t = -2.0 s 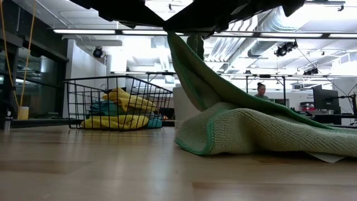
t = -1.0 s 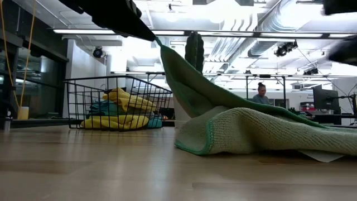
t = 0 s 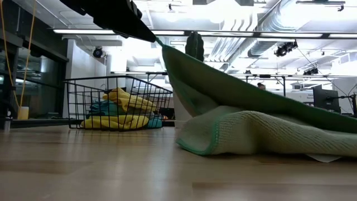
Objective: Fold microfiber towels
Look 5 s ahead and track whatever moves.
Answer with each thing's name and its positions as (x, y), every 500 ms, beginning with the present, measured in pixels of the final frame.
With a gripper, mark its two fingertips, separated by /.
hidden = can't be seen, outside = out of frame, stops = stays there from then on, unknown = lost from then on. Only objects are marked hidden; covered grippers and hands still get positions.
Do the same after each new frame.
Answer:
green microfiber towel: (261, 115) (248, 105) (236, 94) (232, 73) (234, 65) (243, 74) (245, 70) (239, 66) (231, 70) (243, 85) (243, 92)
robot's left gripper: (155, 26)/(155, 26) (154, 17)/(154, 17) outside outside outside outside outside outside outside outside (95, 22)/(95, 22)
robot's right gripper: outside outside (310, 18)/(310, 18) outside outside outside outside outside outside (304, 11)/(304, 11) outside

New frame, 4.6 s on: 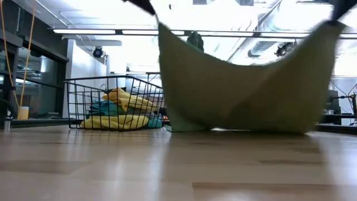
green microfiber towel: (248, 90) (242, 93) (234, 90) (224, 82) (215, 85) (209, 102) (206, 121) (206, 128) (200, 108) (195, 112) (195, 140)
robot's left gripper: outside (70, 20)/(70, 20) outside outside outside outside (65, 35)/(65, 35) (65, 86)/(65, 86) outside outside (22, 68)/(22, 68)
robot's right gripper: (325, 21)/(325, 21) outside outside outside outside outside outside outside outside outside outside

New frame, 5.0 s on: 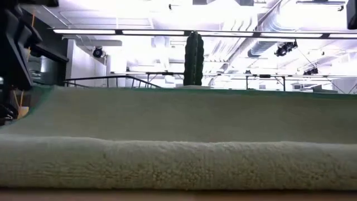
green microfiber towel: (195, 140) (195, 141) (195, 144) (190, 151) (190, 151) (190, 151) (190, 150) (191, 149) stops
robot's left gripper: (22, 68)/(22, 68) (28, 81)/(28, 81) (28, 81)/(28, 81) (44, 81)/(44, 81) (49, 82)/(48, 82) (49, 82)/(49, 82) (49, 82)/(48, 82) (63, 86)/(63, 86) (80, 87)/(80, 87) (73, 93)/(73, 93) (69, 105)/(69, 105)
robot's right gripper: outside outside outside outside (356, 136)/(351, 132) (356, 142)/(345, 138) outside outside (349, 118)/(349, 118) (340, 115)/(340, 115) (345, 117)/(345, 117)

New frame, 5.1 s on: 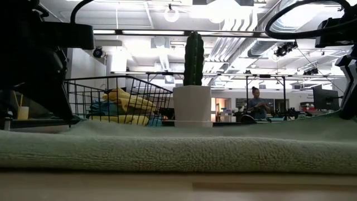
robot's left gripper: (69, 105)/(69, 105) (66, 106)/(66, 107) (72, 62)/(64, 64) (30, 63)/outside (17, 100)/outside (19, 100)/outside outside outside outside outside outside
robot's right gripper: (345, 117)/(345, 117) (345, 117)/(344, 116) (355, 90)/(343, 88) outside/(347, 82) outside/(347, 82) (354, 75)/(336, 79) outside/(344, 81) outside/(353, 71) outside outside outside

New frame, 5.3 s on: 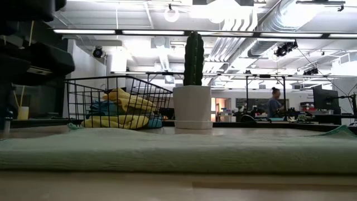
green microfiber towel: (192, 150) (198, 117) (208, 123) (215, 127) (215, 127) (211, 132) (209, 135) (209, 135) (209, 135) (209, 135) (219, 135)
robot's left gripper: outside outside (53, 95)/(53, 95) (69, 110)/(69, 110) (76, 107)/(75, 107) (71, 106)/(68, 109) (87, 82)/(78, 88) (116, 31)/(105, 18) outside outside outside
robot's right gripper: outside outside outside outside (353, 104)/(353, 104) (343, 103)/(340, 105) (331, 92)/(322, 93) (315, 63)/(310, 66) outside (347, 140)/outside outside

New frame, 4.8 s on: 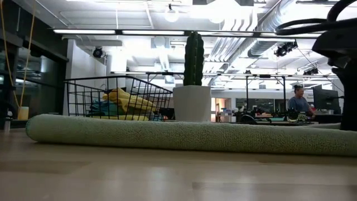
green microfiber towel: (209, 135) (239, 135) (271, 136) (271, 135) (262, 127) (242, 116) (218, 119) (210, 118) (208, 118) (205, 122) (205, 122)
robot's left gripper: outside outside outside (97, 81)/(97, 81) (126, 139)/(126, 139) (128, 136)/(128, 136) (130, 136)/(130, 136) (131, 136)/(131, 136) (133, 135)/(133, 135) (134, 130)/(134, 130) (115, 91)/(115, 91)
robot's right gripper: (340, 150)/outside outside outside outside outside (252, 57)/(252, 57) (191, 82)/(191, 82) (168, 81)/(168, 81) (162, 76)/(167, 85) (173, 29)/(187, 60) (223, 70)/(233, 83)

